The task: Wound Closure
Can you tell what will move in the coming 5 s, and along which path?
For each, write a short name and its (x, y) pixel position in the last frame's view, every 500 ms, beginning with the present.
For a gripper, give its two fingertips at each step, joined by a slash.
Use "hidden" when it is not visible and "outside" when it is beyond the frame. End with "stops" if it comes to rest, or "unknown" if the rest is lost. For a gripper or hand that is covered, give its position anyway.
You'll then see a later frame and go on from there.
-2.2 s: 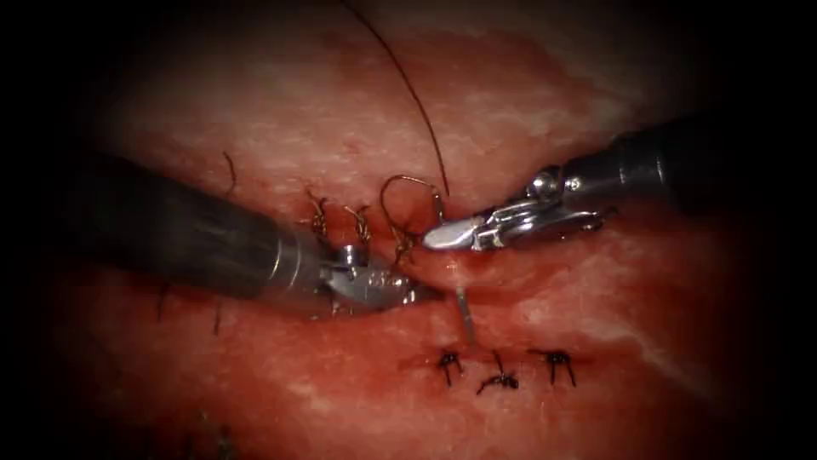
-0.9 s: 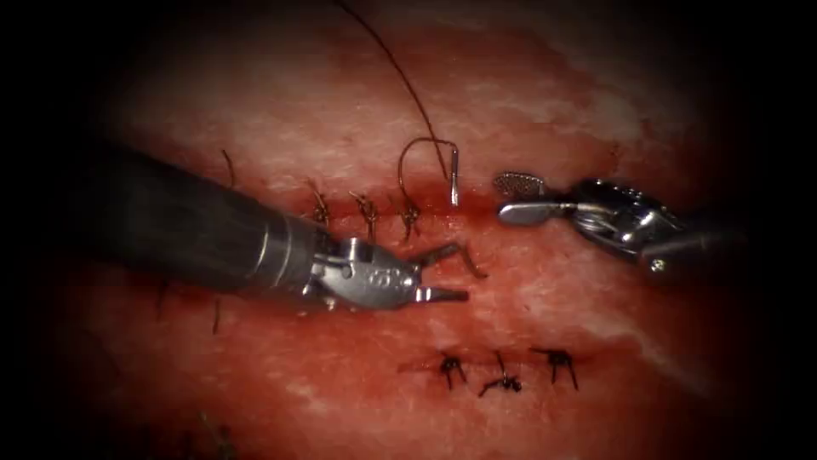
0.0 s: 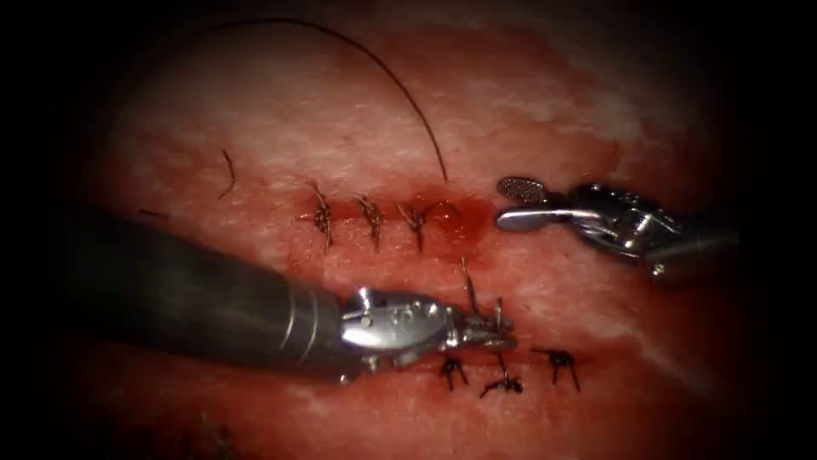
curved suture needle: (483, 314) (480, 339) (479, 348) (468, 339) (454, 332) (445, 332) (424, 318) (373, 277) (317, 233) (251, 187) (227, 172)
dark suture thread: (374, 64) (425, 101) (429, 129) (450, 124) (453, 124) (450, 127) (448, 137) (447, 160) (435, 183) (409, 224) (402, 217)
left gripper: (512, 326)/(514, 341) (507, 354)/(509, 372) (506, 365)/(508, 384) (496, 365)/(496, 387) (482, 360)/(483, 383) (474, 358)/(475, 382) (451, 343)/(453, 370) (394, 304)/(397, 332) (339, 254)/(340, 280) (273, 207)/(274, 232) (249, 192)/(251, 215)
right gripper: (497, 221)/(499, 184) (485, 223)/(485, 212) (452, 231)/(452, 224) (450, 236)/(450, 229) (451, 255)/(454, 229) (444, 269)/(448, 226) (433, 270)/(435, 238) (434, 277)/(434, 270) (400, 316)/(402, 296) (420, 312)/(426, 245) (430, 298)/(431, 238)

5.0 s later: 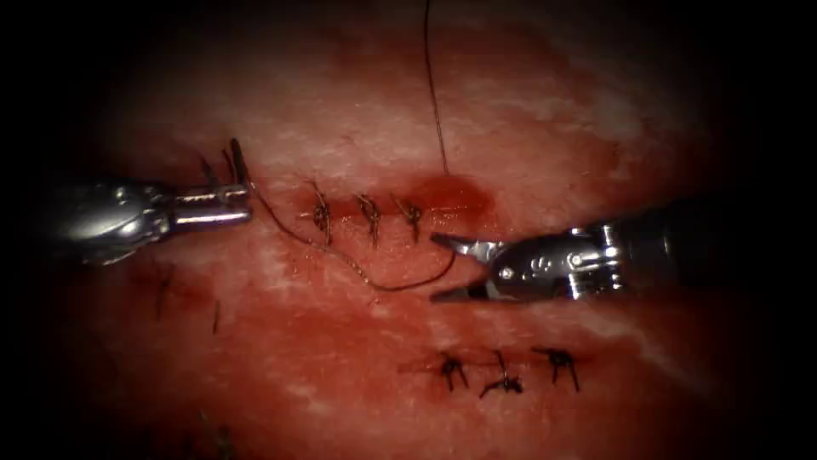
curved suture needle: (227, 172) (226, 171) (225, 169) (221, 165) (215, 162) (210, 160) (210, 159) (209, 159) (191, 142) (163, 150) (154, 158)
dark suture thread: (402, 217) (405, 217) (405, 243) (392, 239) (386, 243) (379, 262) (353, 286) (327, 310) (315, 308) (301, 302) (294, 297)
left gripper: (249, 192)/(251, 215) (248, 192)/(250, 215) (246, 189)/(249, 211) (242, 185)/(245, 206) (237, 182)/(239, 202) (232, 180)/(235, 199) (232, 179)/(234, 199) (231, 179)/(234, 198) (213, 156)/(215, 178) (206, 135)/(220, 230) (168, 175)/(162, 237)
right gripper: (430, 298)/(431, 238) (434, 280)/(434, 271) (415, 336)/(414, 326) (430, 292)/(430, 282) (441, 282)/(441, 272) (438, 327)/(436, 313) (424, 378)/(418, 354) (411, 428)/(399, 394) (427, 441)/(406, 379) (429, 435)/(410, 368) (428, 428)/(408, 363)

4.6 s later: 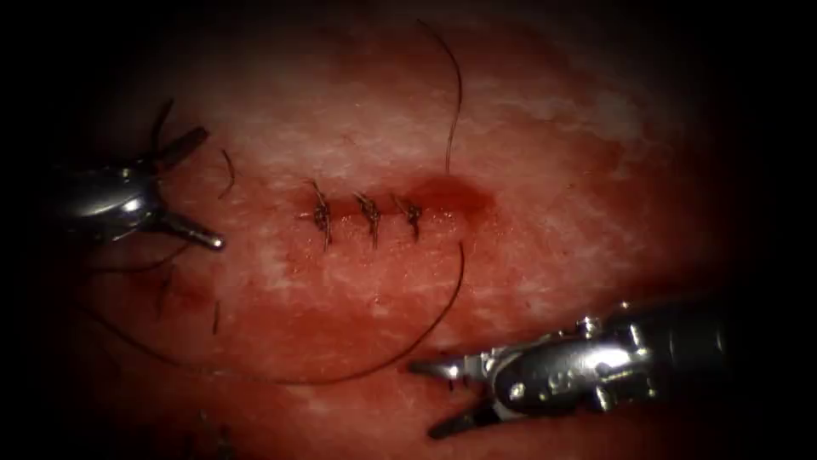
curved suture needle: (157, 153) (153, 160) (133, 178) (125, 191) (137, 182) (174, 186) (188, 170) (183, 136) (207, 92) (210, 162) (209, 181)
dark suture thread: (297, 300) (294, 296) (294, 294) (292, 296) (293, 295) (295, 296) (297, 289) (297, 277) (305, 259) (299, 279) (297, 285)
left gripper: (206, 132)/(222, 244) (158, 185)/(147, 235) (177, 212)/(161, 244) (188, 233)/(171, 262) (196, 222)/(175, 265) (202, 240)/(180, 280) (211, 230)/(196, 259) (224, 195)/(218, 209) (263, 135)/(262, 147) (268, 119)/(252, 167) (260, 198)/(239, 253)
right gripper: (429, 433)/(410, 367) (428, 427)/(407, 362) (425, 423)/(406, 358) (424, 419)/(406, 355) (424, 417)/(406, 352) (424, 416)/(406, 351) (424, 412)/(407, 347) (425, 406)/(408, 342) (490, 379)/(477, 301) (485, 373)/(474, 293) (471, 376)/(459, 298)

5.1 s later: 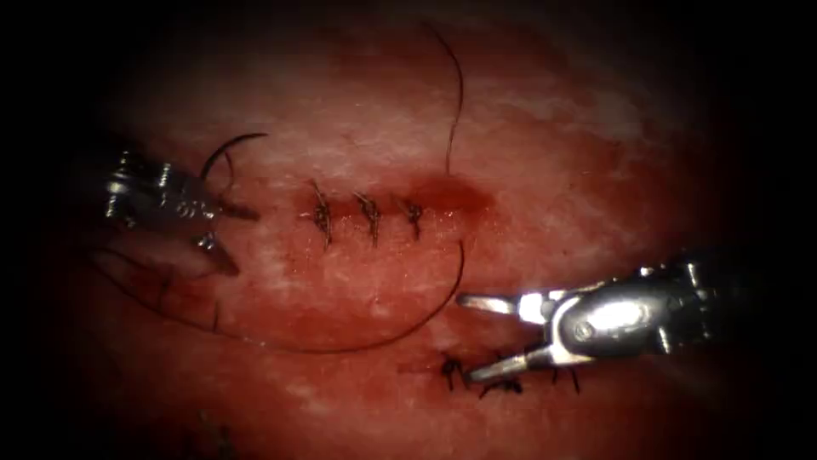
curved suture needle: (209, 181) (209, 182) (207, 184) (242, 123) (278, 63) (379, 23) hidden hidden (467, 32) (442, 33) (390, 48)
dark suture thread: (297, 285) (297, 285) (297, 287) (306, 268) (316, 249) (351, 225) (389, 188) (407, 177) (422, 174) (449, 166) (476, 156)
left gripper: (258, 217)/(237, 272) (220, 244)/(223, 296) (223, 262)/(222, 295) (286, 200)/(284, 226) (348, 137)/(346, 157) (458, 89)/(456, 105) (538, 34)/(536, 47) (554, 42)/(552, 53) (546, 75)/(544, 86) (520, 92)/(519, 104) (476, 108)/(475, 119)
right gripper: (468, 377)/(457, 299) (460, 379)/(450, 302) (453, 381)/(444, 305) (418, 316)/(413, 269) (383, 252)/(383, 232) (311, 239)/(313, 230) (275, 262)/(275, 253) (275, 261)/(282, 230) (286, 253)/(302, 186) (348, 202)/(379, 131) (443, 144)/(487, 93)

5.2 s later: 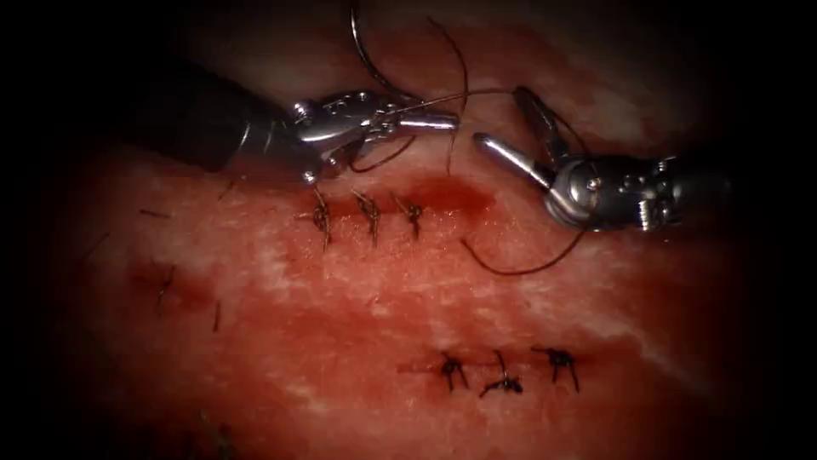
curved suture needle: (368, 55) (355, 102) (343, 150) (290, 143) (225, 112) (234, 210) (264, 269) hidden (530, 4) (531, 4) (525, 8)
dark suture thread: (479, 153) (484, 159) (489, 164) (473, 162) (449, 157) (457, 178) (461, 200) (435, 193) (427, 188) (429, 194) (428, 201)
left gripper: (458, 118)/(457, 128) (450, 171)/(450, 184) (442, 225)/(443, 240) (383, 212)/(386, 226) (304, 164)/(309, 178) (359, 231)/(365, 254) (467, 280)/(474, 312) (551, 98)/(553, 122) (574, 13)/(575, 32) (595, 23)/(596, 40) (589, 34)/(590, 48)
right gripper: (475, 137)/(518, 89) (480, 109)/(527, 69) (484, 81)/(535, 49) (473, 89)/(524, 57) (455, 118)/(506, 80) (444, 143)/(484, 103) (421, 178)/(447, 138) (374, 228)/(384, 189) (344, 251)/(352, 211) (325, 264)/(333, 218) (310, 274)/(316, 215)

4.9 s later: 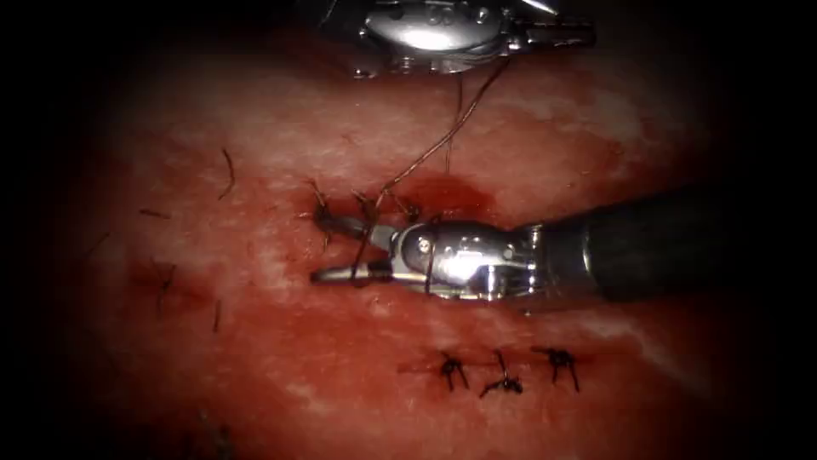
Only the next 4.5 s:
curved suture needle: (534, 4) (489, 23) (425, 42) (336, 79) (313, 161) (277, 194) (243, 199) (239, 156) (234, 138) (237, 137)
dark suture thread: (426, 201) (434, 203) (448, 193) (472, 178) (483, 177) (468, 178) (448, 176) (435, 156) (420, 145) (423, 141)
left gripper: (594, 27)/(595, 41) (569, 63)/(571, 77) (516, 93)/(517, 107) (429, 141)/(430, 153) (424, 220)/(427, 235) (398, 252)/(400, 267) (370, 257)/(373, 272) (368, 219)/(370, 233) (358, 200)/(360, 214) (359, 199)/(361, 213)
right gripper: (311, 277)/(317, 220) (305, 263)/(315, 198) (345, 212)/(360, 148) (397, 179)/(412, 116) (443, 131)/(483, 80) (430, 123)/(476, 79) (408, 124)/(453, 82) (399, 112)/(441, 71) (380, 101)/(419, 59) (400, 98)/(437, 56)

